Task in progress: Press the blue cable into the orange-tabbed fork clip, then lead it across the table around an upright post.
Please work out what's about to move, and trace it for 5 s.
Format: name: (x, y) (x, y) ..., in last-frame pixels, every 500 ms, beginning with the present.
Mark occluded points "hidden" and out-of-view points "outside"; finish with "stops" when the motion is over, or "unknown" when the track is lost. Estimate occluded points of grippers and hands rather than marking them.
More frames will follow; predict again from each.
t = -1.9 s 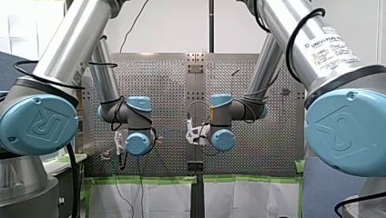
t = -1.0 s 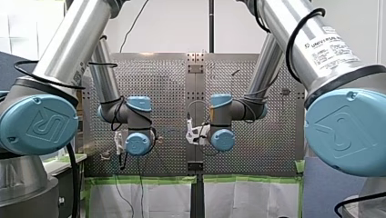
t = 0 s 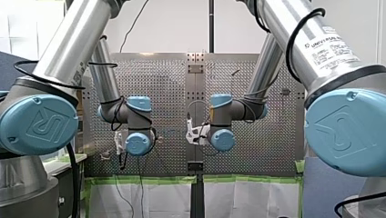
blue cable: (135, 188) (134, 191) (133, 195) (133, 195) (133, 196) (133, 195) (132, 195) (131, 197) (128, 199) stops
robot's left gripper: (152, 133) (150, 138) (148, 145) (148, 145) (147, 147) (146, 142) (141, 145) (141, 145) (132, 155) (133, 172) (133, 168)
robot's right gripper: (207, 128) (203, 134) (204, 150) (204, 150) (203, 151) (197, 138) (191, 142) (191, 154) (191, 163) (189, 150) (194, 154)

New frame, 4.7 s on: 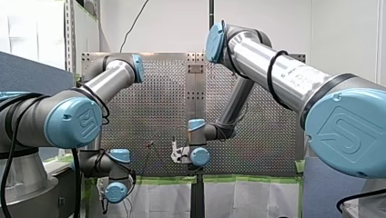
blue cable: (125, 201) (126, 199) (126, 198) (128, 197) (129, 196) stops
robot's left gripper: (132, 175) (134, 164) (135, 158) (135, 152) (137, 147) stops
robot's right gripper: (191, 150) (196, 155) (198, 152) (197, 150) (197, 150) (196, 149) (196, 154) (197, 152) (201, 147) (205, 142) (205, 142)

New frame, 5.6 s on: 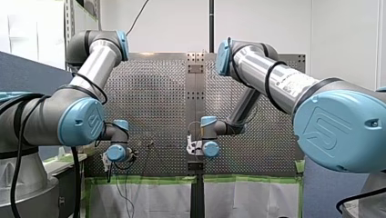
blue cable: (127, 194) (130, 194) (134, 195) (135, 193) (136, 192) stops
robot's left gripper: (134, 155) (136, 156) (138, 160) (146, 150) (145, 143) (143, 147) (140, 147) (141, 147) (150, 145) (159, 141) (158, 140)

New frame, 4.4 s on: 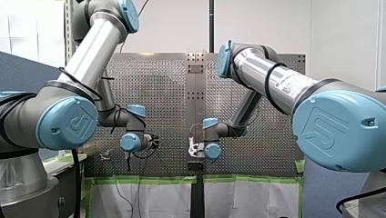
blue cable: (135, 190) (135, 190) (136, 190) (136, 190) (136, 189) (136, 189) (136, 189) (136, 189) (139, 185) (141, 179) (143, 171)
robot's left gripper: (157, 141) (159, 139) (157, 144) (159, 148) (158, 144) (158, 143) (156, 143) (159, 142) (162, 140) (172, 128) (171, 114)
robot's right gripper: (207, 147) (207, 147) (207, 147) (207, 147) (207, 147) (207, 147) (207, 147) (207, 147) (207, 144) (206, 131) (206, 117)

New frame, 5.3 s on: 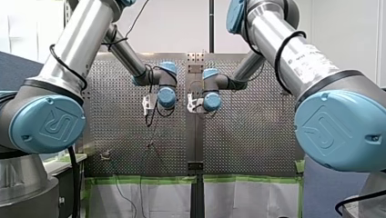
blue cable: (143, 166) (145, 158) (148, 149) (149, 146) (152, 146) (155, 145) (158, 144) (160, 141) (163, 136) (166, 134) (166, 138)
robot's left gripper: (170, 104) (169, 84) (169, 62) (178, 59) (188, 66) (197, 74) (201, 68) (208, 72) (215, 52) (215, 56) (216, 70)
robot's right gripper: (206, 107) (207, 88) (208, 64) (220, 46) (236, 31) (239, 36) (245, 44) (252, 47) (257, 49) (260, 50) (262, 59)

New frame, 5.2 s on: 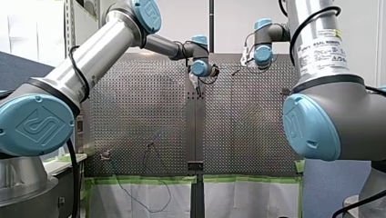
blue cable: (166, 139) (166, 141) (169, 139) (173, 136) (176, 133) (181, 132) (185, 130) (188, 128) (190, 128) stops
robot's left gripper: (217, 70) (218, 76) (217, 83) (216, 84) (216, 85) (216, 85) (215, 85) (214, 86) (216, 87) stops
robot's right gripper: (263, 64) (265, 74) (263, 90) (263, 110) (268, 123) (275, 137) (284, 150) (288, 165) (288, 167) (293, 168) (295, 175)

